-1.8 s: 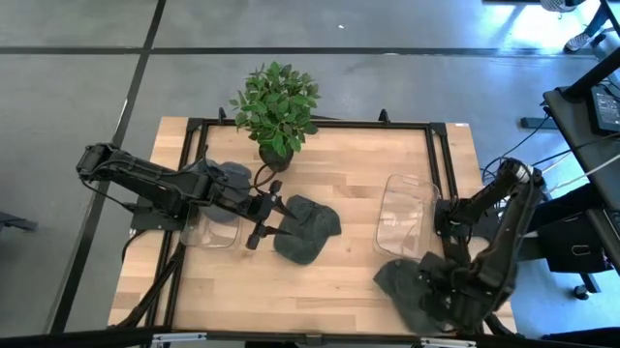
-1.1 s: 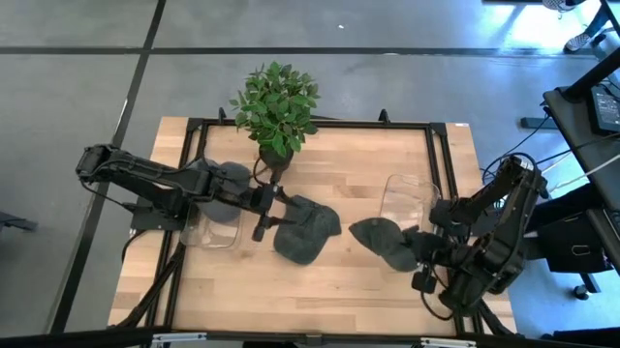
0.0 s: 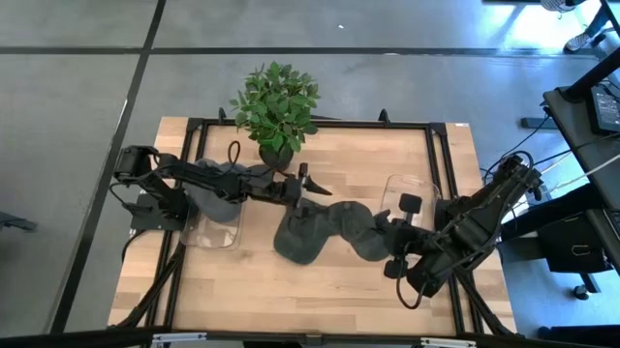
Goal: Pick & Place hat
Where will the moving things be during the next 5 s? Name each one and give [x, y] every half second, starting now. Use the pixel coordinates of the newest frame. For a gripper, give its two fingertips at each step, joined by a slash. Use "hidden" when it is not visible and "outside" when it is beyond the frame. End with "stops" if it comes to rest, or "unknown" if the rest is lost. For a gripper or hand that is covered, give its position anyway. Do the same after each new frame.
dark green baseball cap: [362, 230] [353, 214] [352, 218] [335, 219] [323, 230] [319, 238] [317, 239] [313, 237] [310, 236] [332, 215] [354, 195]
robot's left gripper: [331, 195]/[329, 211] [330, 206]/[325, 220] [328, 210]/[328, 211] [327, 214]/[327, 214] [325, 219]/[325, 219] [312, 238]/[312, 238] [312, 238]/[312, 238] [313, 238]/[313, 238] [319, 230]/[317, 232] [309, 208]/[306, 213] [307, 206]/[304, 211]
robot's right gripper: [372, 226]/[372, 226] [366, 210]/[366, 210] [365, 218]/[365, 218] [360, 220]/[364, 209] [340, 218]/[341, 202] [336, 218]/[333, 202] [323, 233]/[318, 218] [323, 233]/[321, 227] [328, 225]/[328, 223] [364, 193]/[365, 191] [376, 179]/[377, 177]

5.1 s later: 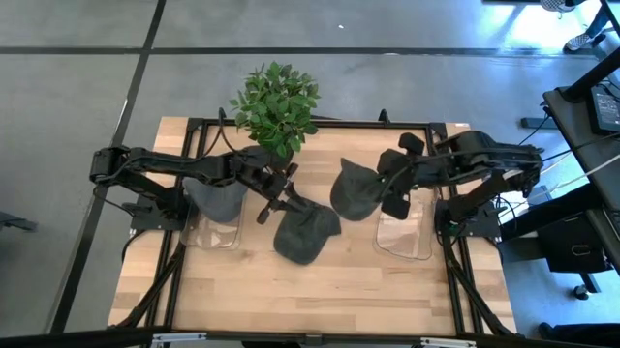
dark green baseball cap: [358, 190] [386, 196] [408, 200] [406, 197] [407, 198] [404, 206] [405, 200] stops
robot's left gripper: [306, 207]/[303, 212] [306, 207]/[303, 212] [307, 201]/[305, 207] [309, 199]/[307, 205] stops
robot's right gripper: [378, 179]/[379, 176] [415, 178]/[416, 175] [424, 191]/[425, 189] [422, 183]/[423, 181] [421, 183]/[422, 180] [413, 191]/[414, 189] [413, 187]/[414, 185] [412, 186]/[414, 181] [412, 189]/[414, 184] [412, 194]/[415, 189] [412, 195]/[415, 189]

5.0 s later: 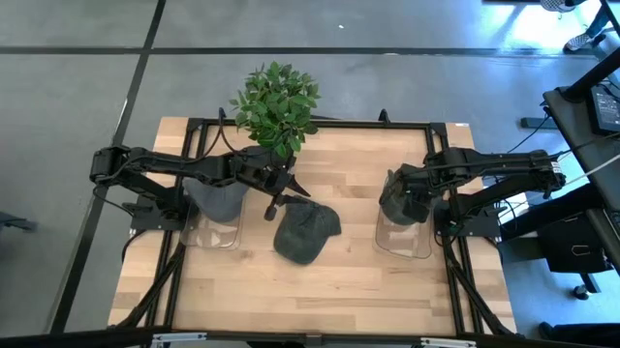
robot's left gripper: [310, 197]/[308, 202] [310, 197]/[308, 202] [310, 197]/[308, 202] [310, 197]/[308, 202] [308, 198]/[306, 204] [307, 197]/[305, 203] [310, 193]/[310, 204] [312, 201]/[310, 215] [301, 193]/[303, 207] [299, 202]/[301, 216] [301, 206]/[302, 212]
robot's right gripper: [412, 195]/[415, 189] [412, 201]/[416, 191] [412, 211]/[419, 194] [405, 196]/[412, 178] [364, 198]/[370, 180] [347, 202]/[353, 184] stops

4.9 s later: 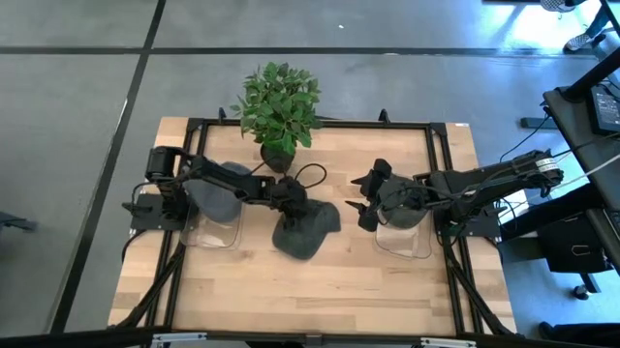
dark green baseball cap: [304, 226] [306, 222] [309, 217] [311, 217] [314, 218] [315, 218] [320, 208] [333, 196] [355, 202] [382, 221] [405, 231]
robot's left gripper: [300, 205]/[301, 214] [301, 208]/[302, 208] [308, 199]/[308, 199] [317, 202]/[317, 202] [319, 202]/[319, 202] [319, 202]/[319, 202] [315, 193]/[316, 196] [307, 191]/[309, 203] stops
robot's right gripper: [345, 201]/[351, 182] [345, 202]/[351, 183] [342, 202]/[347, 183] [341, 203]/[345, 185] [333, 207]/[337, 191] [334, 200]/[335, 197] [333, 198]/[333, 196] [338, 185]/[339, 183] [365, 190]/[366, 188] [401, 209]/[401, 207] [412, 223]/[412, 221]

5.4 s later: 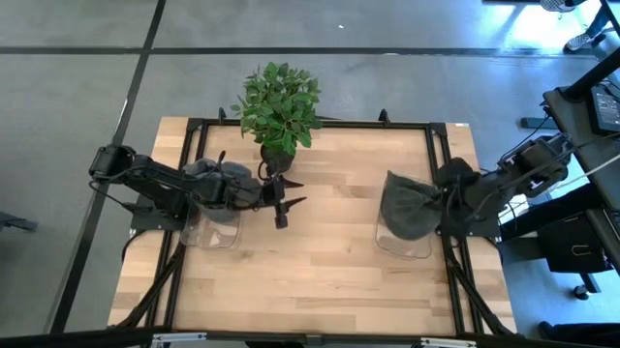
robot's left gripper: [304, 186]/[306, 198] [303, 186]/[306, 197] [303, 185]/[306, 197] [303, 185]/[306, 197] [303, 186]/[306, 197] [303, 187]/[305, 198] [292, 190]/[294, 201] [252, 185]/[254, 196] [234, 179]/[235, 189] [241, 198]/[240, 209] [242, 204]/[241, 215]
robot's right gripper: [423, 208]/[423, 206] [418, 201]/[419, 200] [417, 203]/[419, 201] [415, 202]/[420, 194] [358, 239]/[359, 228] [379, 247]/[382, 237] [368, 247]/[368, 235] [398, 228]/[395, 217] [409, 222]/[405, 211] [404, 232]/[399, 221] [401, 235]/[396, 224]

